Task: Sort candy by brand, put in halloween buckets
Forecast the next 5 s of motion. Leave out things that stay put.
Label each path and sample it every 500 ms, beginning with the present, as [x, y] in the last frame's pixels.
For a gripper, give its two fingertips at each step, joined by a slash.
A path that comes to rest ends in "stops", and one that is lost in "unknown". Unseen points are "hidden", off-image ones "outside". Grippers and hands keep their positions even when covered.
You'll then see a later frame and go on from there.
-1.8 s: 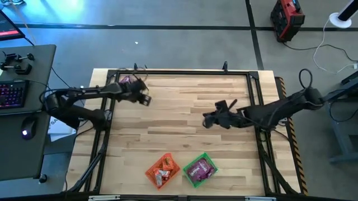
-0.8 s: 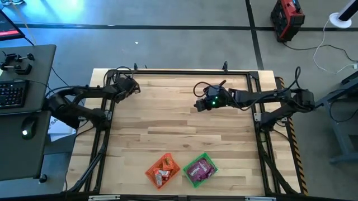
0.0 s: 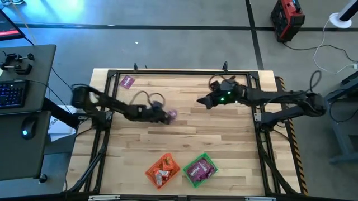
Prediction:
purple candy packet: [171, 114] [193, 122] [193, 123] [192, 123] [191, 121] [190, 119] [199, 142] [205, 163] [202, 168] stops
robot's left gripper: [165, 117]/[165, 117] [191, 122]/[191, 122] [182, 118]/[182, 118] [184, 120]/[184, 120] [186, 124]/[186, 124] [186, 125]/[186, 125] [174, 97]/[174, 97] [173, 86]/[173, 86] [173, 86]/[173, 86] [151, 79]/[151, 79] [132, 80]/[132, 80]
robot's right gripper: [196, 101]/[196, 101] [209, 113]/[209, 113] [206, 122]/[206, 122] [198, 124]/[203, 127] [191, 123]/[195, 126] [193, 123]/[193, 123] [201, 132]/[201, 132] [210, 168]/[210, 168] [204, 172]/[207, 169] [216, 143]/[221, 139] [214, 128]/[214, 128]

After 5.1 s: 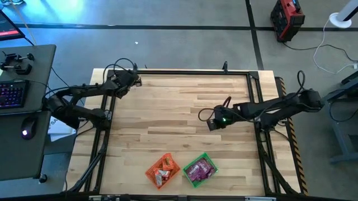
purple candy packet: hidden hidden [127, 82] [153, 98] [180, 120] [191, 132] [191, 133] [192, 133] [192, 133] [192, 129] [192, 128]
robot's left gripper: [128, 79]/[128, 79] [127, 79]/[127, 79] [129, 86]/[129, 86] [143, 96]/[143, 96] [178, 126]/[178, 126] [188, 126]/[188, 126] [177, 106]/[177, 106] [162, 101]/[162, 101] [153, 101]/[153, 101] [150, 98]/[150, 98] [149, 97]/[149, 97]
robot's right gripper: [211, 127]/[211, 127] [209, 125]/[209, 125] [206, 125]/[206, 125] [205, 125]/[205, 125] [202, 123]/[202, 123] [202, 126]/[202, 126] [193, 132]/[194, 126] [189, 132]/[186, 124] [189, 131]/[187, 128] [187, 124]/[187, 124] [189, 128]/[188, 124]

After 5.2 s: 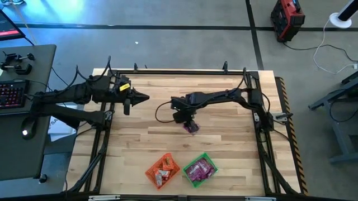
purple candy packet: [191, 127] [192, 127] [191, 127] [190, 127] [188, 124] [190, 123] [201, 158] [201, 162] [201, 167] stops
robot's left gripper: [149, 97]/[149, 97] [149, 99]/[149, 99] [149, 99]/[149, 99] [149, 100]/[149, 100] [147, 99]/[147, 99] [143, 90]/[143, 90] [155, 91]/[155, 91] [157, 92]/[157, 92] [157, 93]/[157, 93] [157, 93]/[157, 93] [161, 94]/[161, 94]
robot's right gripper: [185, 127]/[183, 123] [188, 127]/[186, 124] [186, 124]/[184, 121] [187, 124]/[185, 121] [186, 122]/[186, 122] [190, 121]/[190, 121] [202, 157]/[202, 157] [206, 164]/[206, 164] [204, 169]/[203, 167] [213, 173]/[211, 165] [230, 152]/[230, 151]

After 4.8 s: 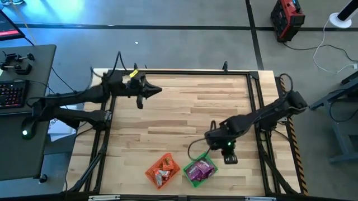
robot's left gripper: [161, 89]/[161, 89] [152, 103]/[152, 103] [149, 110]/[149, 110] [146, 114]/[146, 114] [146, 114]/[146, 114] [146, 114]/[146, 114] [141, 112]/[141, 112] [139, 114]/[139, 114] [140, 116]/[140, 116] [136, 130]/[136, 130] [138, 124]/[138, 124]
robot's right gripper: [226, 160]/[225, 158] [220, 141]/[221, 141] [213, 135]/[213, 135] [206, 135]/[206, 135] [219, 121]/[219, 121] [224, 114]/[224, 114] [222, 117]/[222, 117] stops

